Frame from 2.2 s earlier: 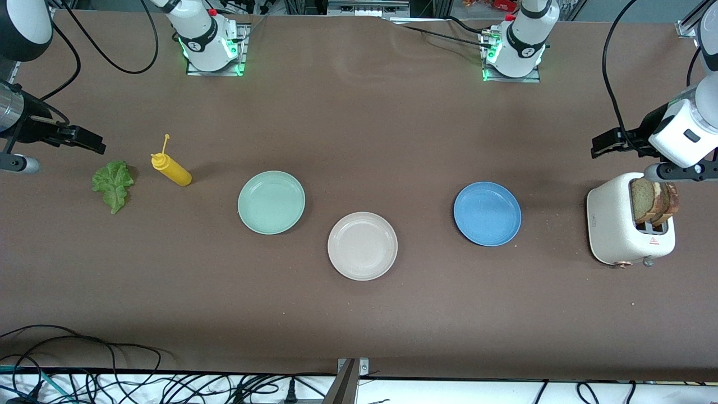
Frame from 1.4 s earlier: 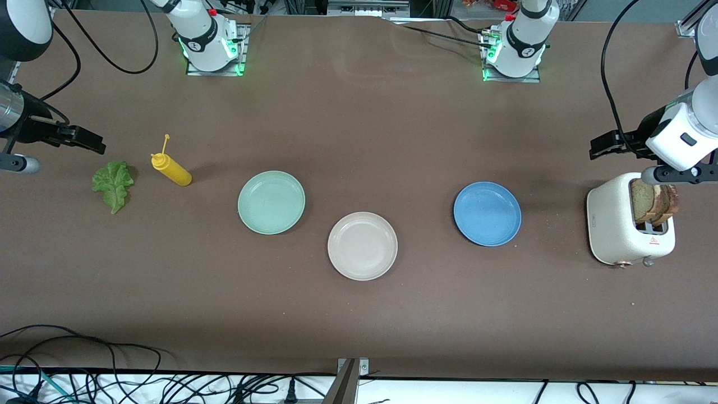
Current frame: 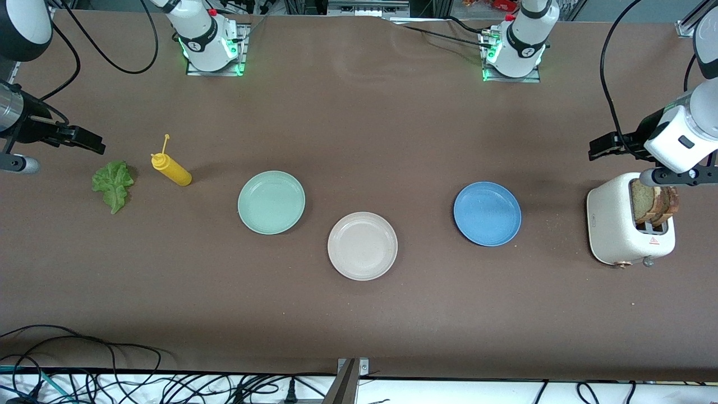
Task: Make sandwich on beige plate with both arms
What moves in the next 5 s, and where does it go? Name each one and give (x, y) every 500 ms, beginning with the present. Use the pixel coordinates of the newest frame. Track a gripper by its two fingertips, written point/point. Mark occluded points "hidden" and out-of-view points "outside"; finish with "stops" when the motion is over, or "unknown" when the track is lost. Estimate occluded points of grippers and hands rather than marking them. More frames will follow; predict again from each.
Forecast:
robot's left gripper: (591, 156)/(633, 155) (591, 156)/(633, 155) (591, 156)/(633, 155) (591, 156)/(633, 155) (591, 156)/(633, 155) (591, 156)/(633, 155) (590, 156)/(633, 155) (596, 162)/(638, 160) (630, 188)/(672, 188) (637, 203)/(677, 205) (631, 207)/(670, 209)

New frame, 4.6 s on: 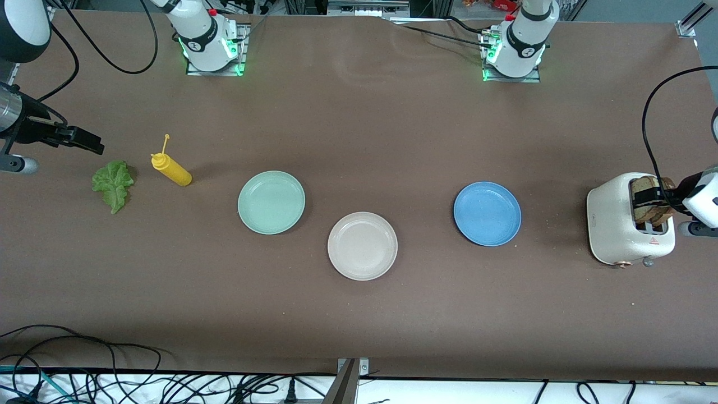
brown bread slice: (641, 202) (641, 202) (641, 202) (641, 202) (619, 201) (594, 200) (541, 205) (461, 216) (390, 226) (376, 230) (362, 235)
robot's left gripper: (636, 204)/(675, 207) (630, 207)/(668, 210) (626, 209)/(652, 211) (638, 210)/(644, 210) (658, 209)/(663, 210) (626, 207)/(630, 208) (522, 206)/(526, 207) (430, 222)/(433, 222) (391, 239)/(393, 238) (369, 240)/(372, 240) (364, 244)/(366, 244)

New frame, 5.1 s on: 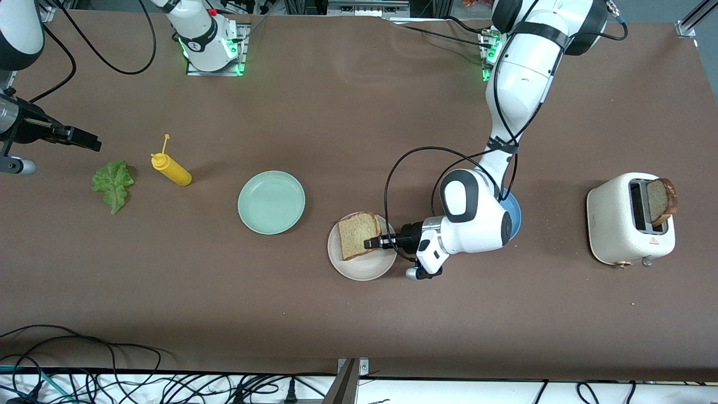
green lettuce leaf: (112, 185) (112, 185) (112, 185) (112, 185) (112, 185) (112, 185) (112, 185) (112, 185) (111, 184) (99, 184) (71, 181)
robot's left gripper: (364, 244)/(366, 244) (357, 244)/(359, 244) (356, 249)/(367, 248) (373, 256)/(395, 257) (434, 243)/(462, 248) (523, 240)/(557, 242) (583, 233)/(621, 232) (597, 231)/(637, 229) stops
robot's right gripper: (57, 139)/(97, 147) (47, 139)/(86, 149) (41, 138)/(80, 148) (46, 143)/(85, 151) (47, 150)/(85, 158) (50, 163)/(86, 169) (64, 174)/(96, 178) (85, 184)/(114, 185) (102, 184)/(115, 184) (103, 186)/(106, 186) (70, 181)/(72, 181)

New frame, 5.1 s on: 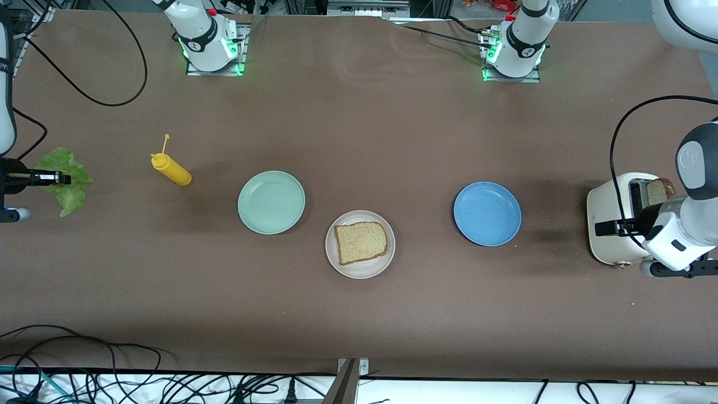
green lettuce leaf: (63, 180) (145, 188) (261, 216) (331, 221) (352, 227) (352, 230) (356, 235) stops
robot's left gripper: (598, 231)/(638, 229) (598, 230)/(638, 229) (597, 229)/(637, 227) (595, 228)/(635, 226) (595, 228)/(635, 226) (595, 228)/(635, 226) (595, 228)/(635, 226) (623, 226)/(664, 222) (654, 223)/(695, 223) (645, 207)/(683, 208) (651, 202)/(674, 204)
robot's right gripper: (66, 180)/(69, 180) (146, 188)/(148, 189) (266, 216)/(267, 218) (346, 224)/(347, 225) (353, 226)/(354, 228) (351, 230)/(353, 232) (346, 225)/(355, 239) (309, 225)/(324, 247) (212, 187)/(241, 206) (102, 157)/(138, 164) (69, 149)/(98, 139)

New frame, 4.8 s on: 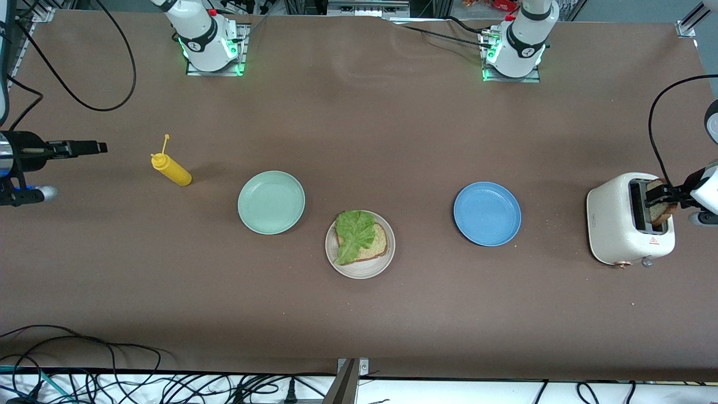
brown bread slice: (660, 201) (662, 202) (671, 200) (586, 204) (501, 207) (440, 209) (404, 214) (420, 223) (432, 226) stops
yellow mustard bottle: (172, 168) (172, 168) (172, 168) (172, 168) (172, 168) (172, 168) (175, 172) (190, 188) (218, 206) (250, 211) (276, 207)
robot's left gripper: (647, 204)/(681, 205) (663, 201)/(670, 202) (685, 197)/(689, 198) (646, 200)/(650, 202) (521, 208)/(523, 209) (418, 211)/(419, 212) (413, 217)/(415, 217) (435, 227)/(437, 227) (445, 229)/(446, 228) stops
robot's right gripper: (71, 150)/(104, 147) (84, 151)/(103, 129) (116, 158)/(124, 129) (137, 167)/(142, 137) (155, 172)/(160, 143) (173, 180)/(178, 152) (185, 181)/(188, 166) (200, 196)/(202, 189) (225, 216)/(226, 213) (253, 218)/(255, 216) (270, 212)/(271, 210)

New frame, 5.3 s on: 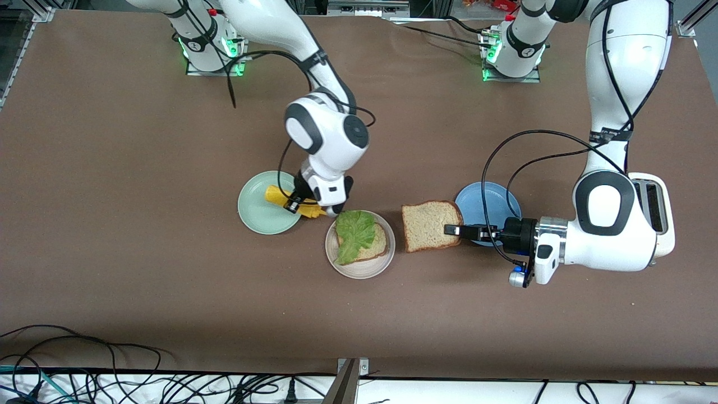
brown bread slice: (431, 226) (431, 226) (431, 225) (427, 223) (405, 226) (381, 231) (359, 236) stops
yellow mustard bottle: (294, 203) (295, 214) (287, 218) (221, 230) (189, 208) (164, 180) (142, 155) (150, 158) (158, 161) stops
robot's left gripper: (445, 228)/(446, 228) (445, 228)/(446, 228) (445, 228)/(446, 228) (441, 226)/(443, 226) (417, 214)/(419, 215) (383, 226)/(384, 226) (367, 236)/(368, 236) (362, 234)/(363, 234) (364, 238)/(366, 237) (362, 239)/(375, 240) (401, 246)/(422, 252)
robot's right gripper: (285, 209)/(287, 207) (288, 221)/(288, 219) (280, 225)/(280, 223) (208, 235)/(209, 232) (170, 206)/(171, 203) (152, 176)/(152, 173) (156, 158)/(156, 156) (171, 159)/(171, 157) (177, 168)/(177, 164) (170, 178)/(172, 157) (137, 174)/(141, 148)

